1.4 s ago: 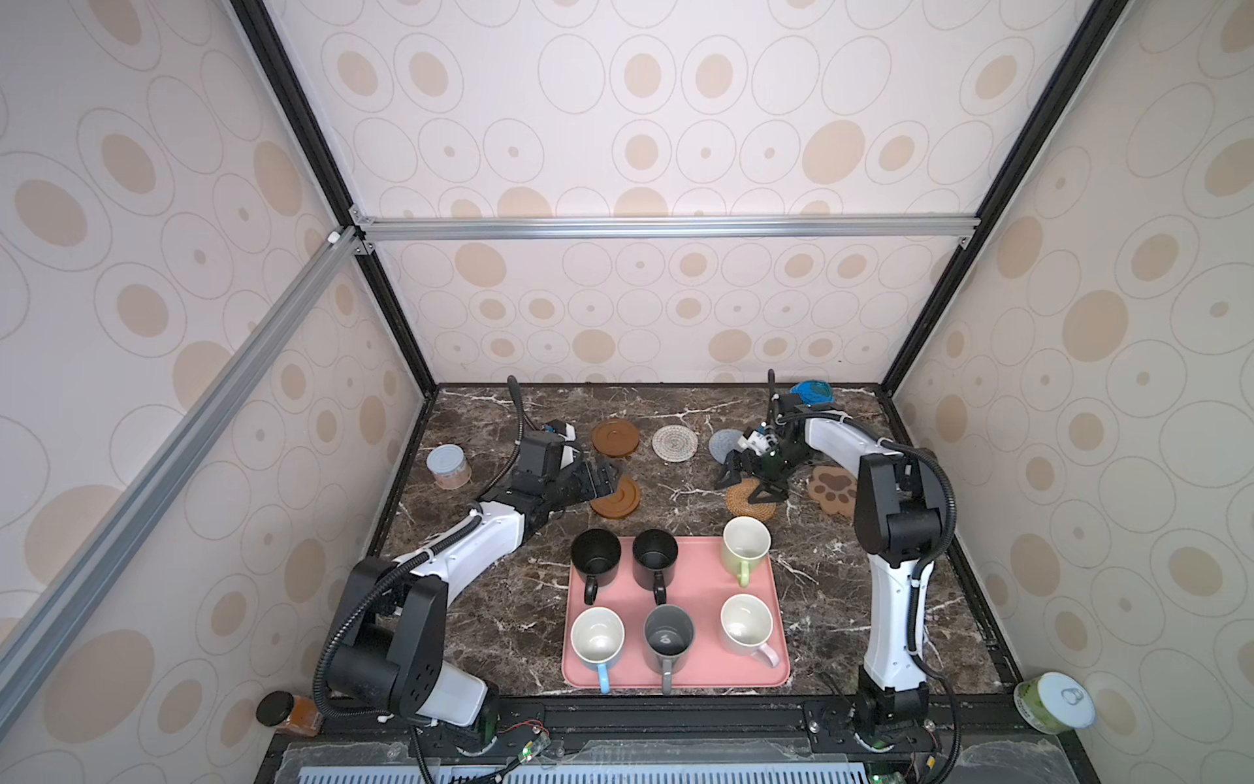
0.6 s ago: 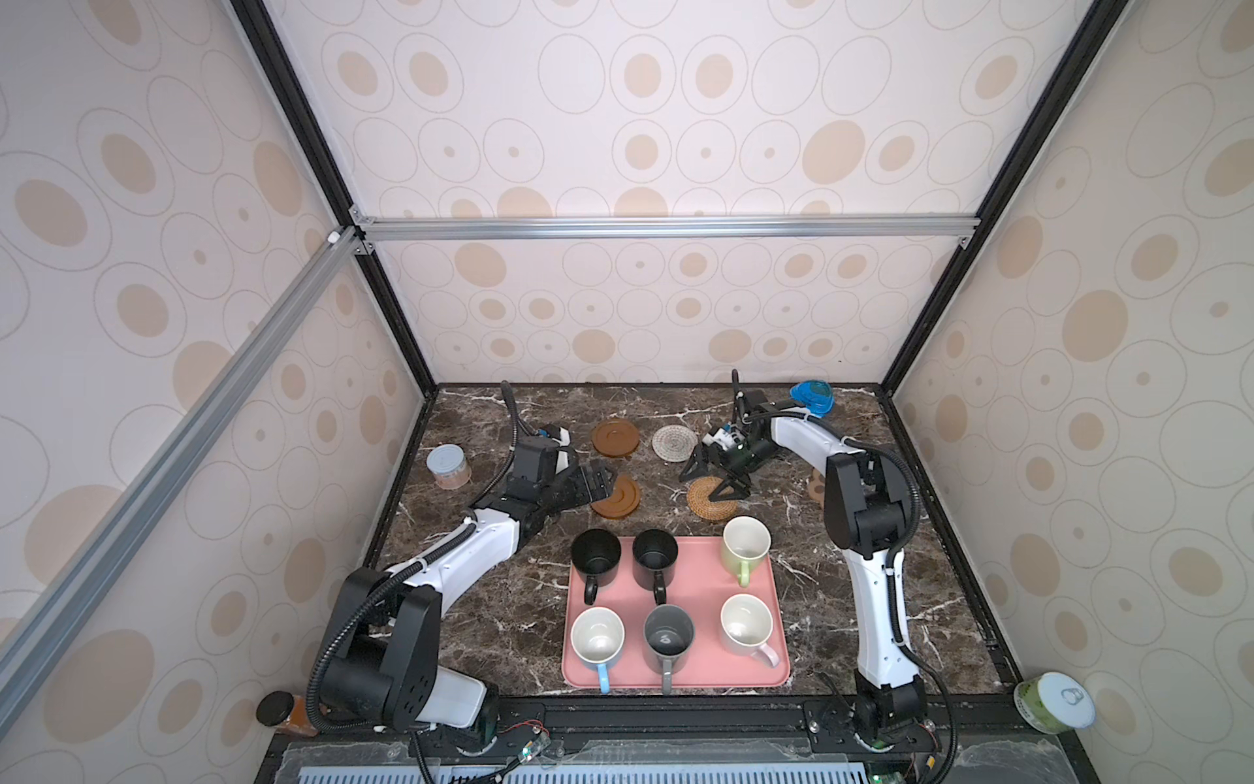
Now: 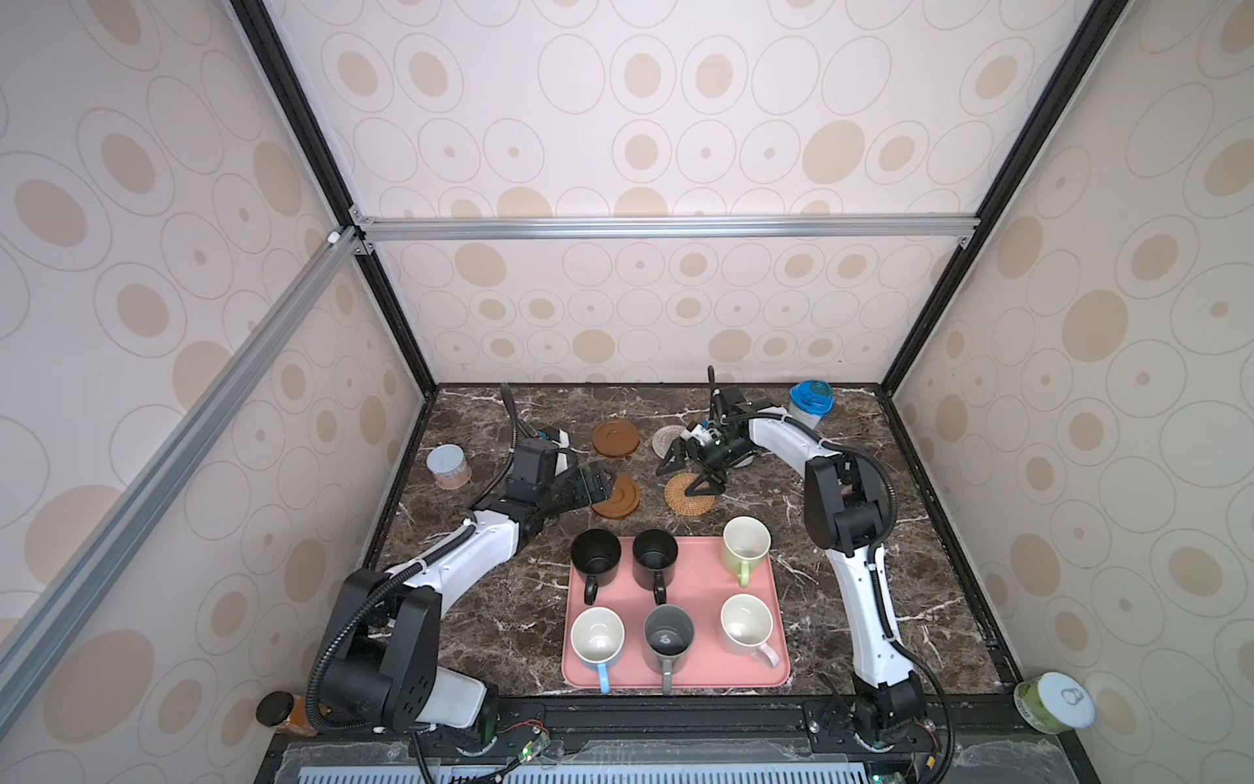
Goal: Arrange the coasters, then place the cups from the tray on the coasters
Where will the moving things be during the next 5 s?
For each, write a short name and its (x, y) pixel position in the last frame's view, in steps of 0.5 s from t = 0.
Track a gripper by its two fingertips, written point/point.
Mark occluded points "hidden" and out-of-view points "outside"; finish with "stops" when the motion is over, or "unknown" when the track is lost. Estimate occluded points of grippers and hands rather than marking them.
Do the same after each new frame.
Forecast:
robot's left gripper: (575, 487)/(614, 475) (574, 486)/(614, 474) (574, 487)/(613, 475) (582, 478)/(621, 467) (615, 477)/(653, 470) (619, 491)/(656, 485) (617, 485)/(655, 480) (615, 484)/(654, 480) (614, 485)/(652, 480) (611, 483)/(650, 478) (602, 477)/(642, 471)
robot's right gripper: (656, 475)/(684, 495) (645, 472)/(672, 493) (643, 470)/(672, 490) (661, 435)/(691, 450) (746, 444)/(780, 464) (770, 464)/(806, 485) (772, 466)/(808, 487) (773, 467)/(809, 488) (776, 465)/(811, 487) (788, 466)/(826, 489) (810, 470)/(848, 495)

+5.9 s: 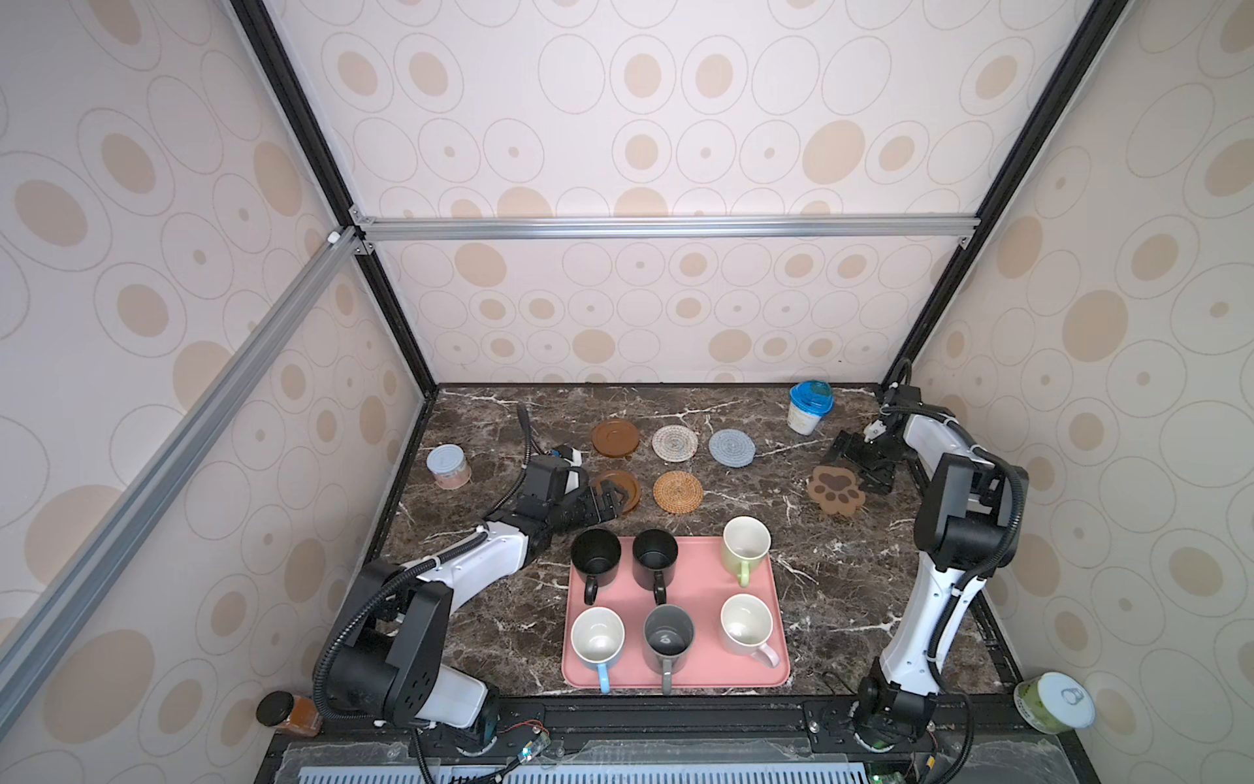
paw-shaped cork coaster: (835, 490) (835, 490) (835, 490) (836, 490) (837, 490) (839, 490) (836, 490) (822, 493) (808, 494) (790, 495) (777, 496)
robot's right gripper: (822, 462)/(859, 488) (820, 458)/(856, 482) (819, 454)/(856, 476) (816, 460)/(852, 482) (820, 462)/(857, 483) (825, 457)/(864, 478) (819, 465)/(856, 486) (811, 468)/(846, 492) (795, 469)/(830, 492) (773, 467)/(807, 489) (762, 469)/(796, 489)

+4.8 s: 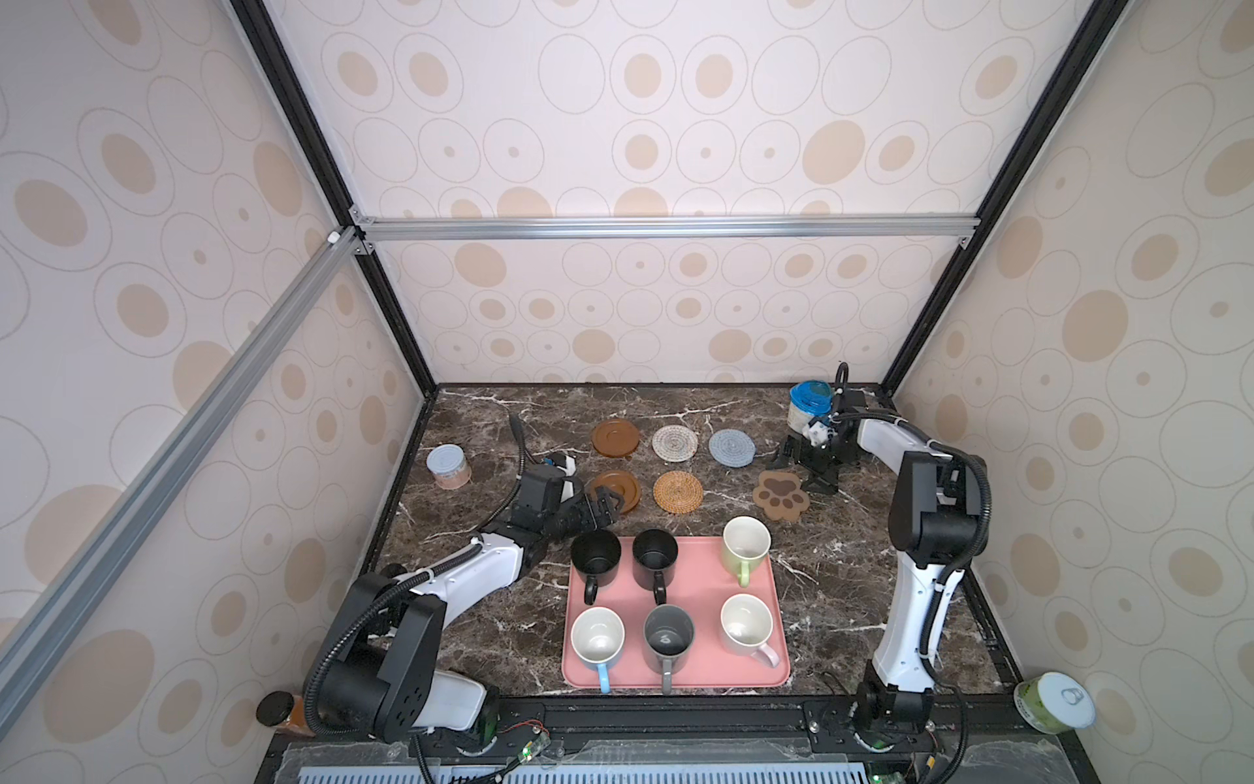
paw-shaped cork coaster: (780, 496) (771, 496) (762, 498) (756, 499) (754, 500) (754, 499) (751, 496) (742, 492) stops
robot's left gripper: (584, 513)/(622, 500) (584, 513)/(621, 500) (584, 514)/(621, 500) (584, 514)/(621, 499) (584, 514)/(621, 499) (585, 514)/(622, 500) (585, 514)/(622, 500) (585, 514)/(622, 500) (585, 515)/(622, 501) (582, 508)/(620, 494) (579, 484)/(618, 471)
robot's right gripper: (766, 468)/(799, 489) (755, 469)/(789, 489) (748, 472)/(781, 493) (744, 475)/(775, 499) (750, 485)/(785, 508) (747, 499)/(776, 530) (744, 485)/(770, 517) (735, 479)/(760, 511) (733, 479)/(759, 511) (747, 446)/(778, 474) (769, 451)/(808, 473)

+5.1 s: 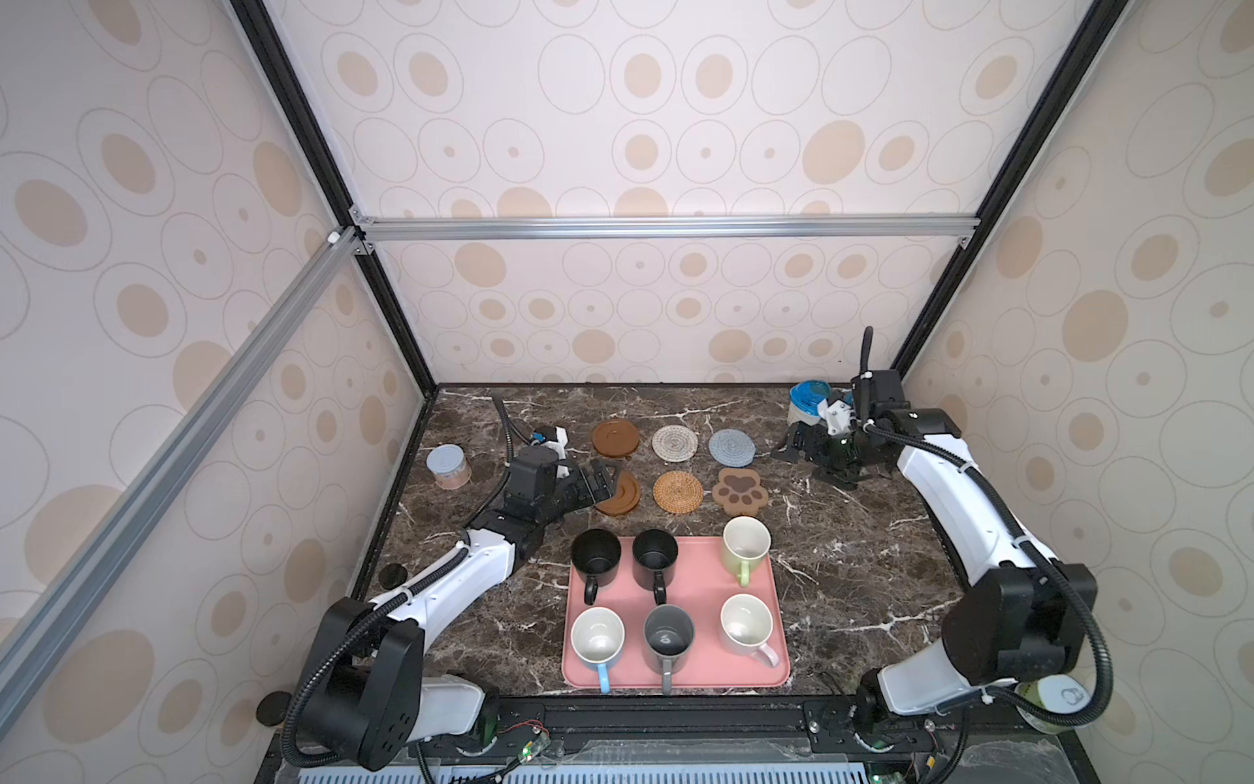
robot's left gripper: (579, 480)/(618, 467) (583, 465)/(624, 453) (586, 467)/(629, 458) (589, 459)/(634, 453) (591, 455)/(640, 450) (594, 456)/(644, 452) (595, 458)/(645, 455) stops
robot's right gripper: (772, 454)/(812, 475) (779, 477)/(825, 492) (771, 505)/(817, 516) (751, 545)/(798, 548) (740, 557)/(788, 558) (735, 564)/(781, 564) (729, 569)/(771, 570) (735, 573)/(770, 573) (742, 571)/(767, 570) stops

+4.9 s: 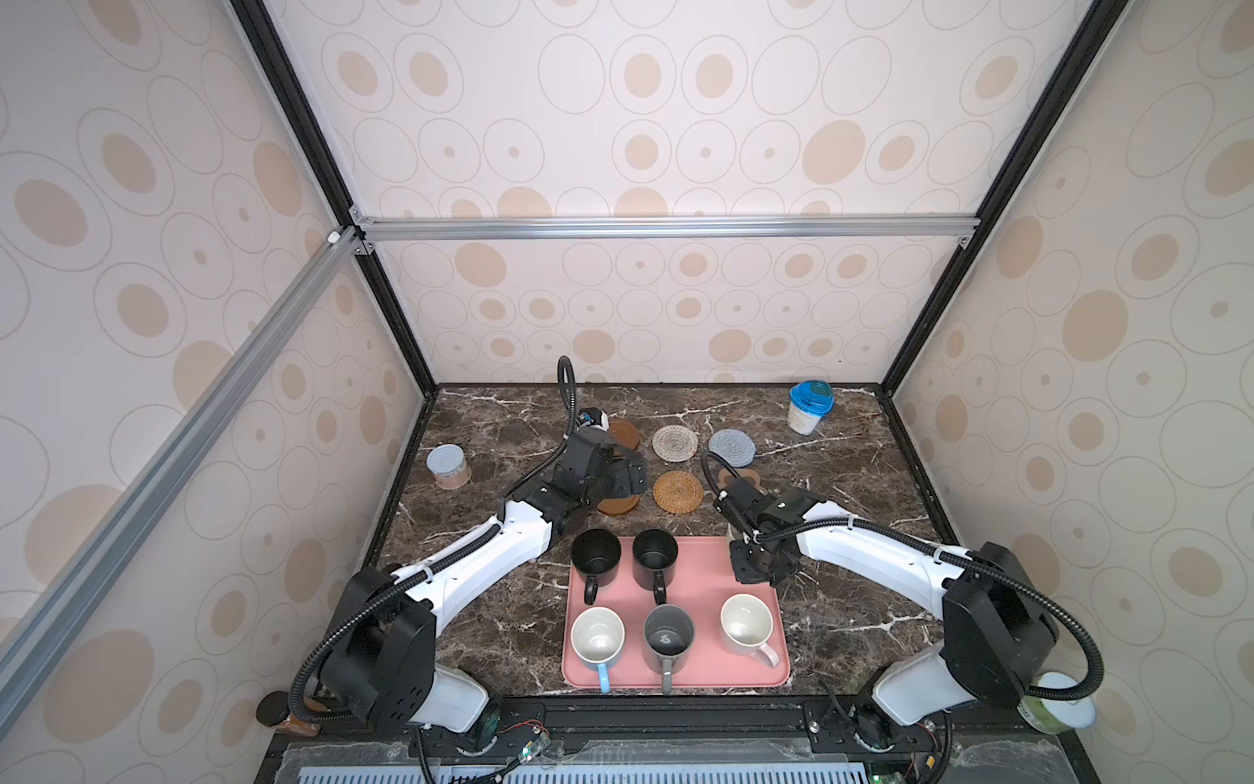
light green mug: (749, 543) (749, 543) (749, 535) (743, 519) (740, 479) (734, 447) (737, 430) stops
robot's right gripper: (751, 573)/(760, 572) (751, 572)/(760, 571) (753, 563)/(761, 562) (749, 544)/(757, 543) (744, 507)/(752, 506) (741, 475)/(748, 473) (745, 454)/(751, 451) stops

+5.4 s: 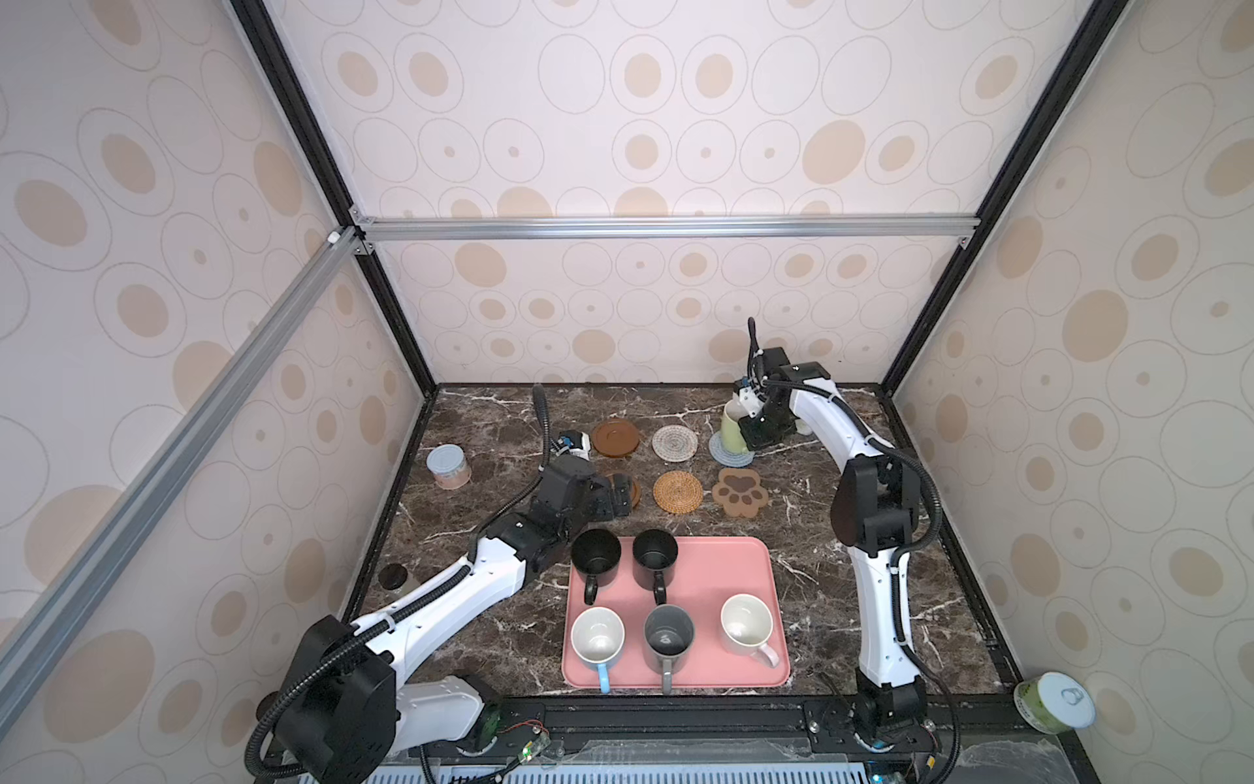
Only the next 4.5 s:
robot's left gripper: (581, 484)/(630, 480) (580, 485)/(629, 481) (580, 485)/(629, 481) (580, 485)/(629, 481) (578, 483)/(628, 479) (574, 482)/(624, 477) (576, 481)/(626, 475) (574, 478)/(623, 471) (557, 484)/(605, 471) (546, 487)/(593, 471)
robot's right gripper: (748, 448)/(754, 446) (747, 450)/(753, 448) (743, 452)/(756, 448) (744, 458)/(760, 452) (750, 445)/(770, 438) (769, 442)/(791, 437) (744, 482)/(769, 478) (702, 517)/(727, 511) (669, 545)/(694, 538) (658, 564)/(683, 556)

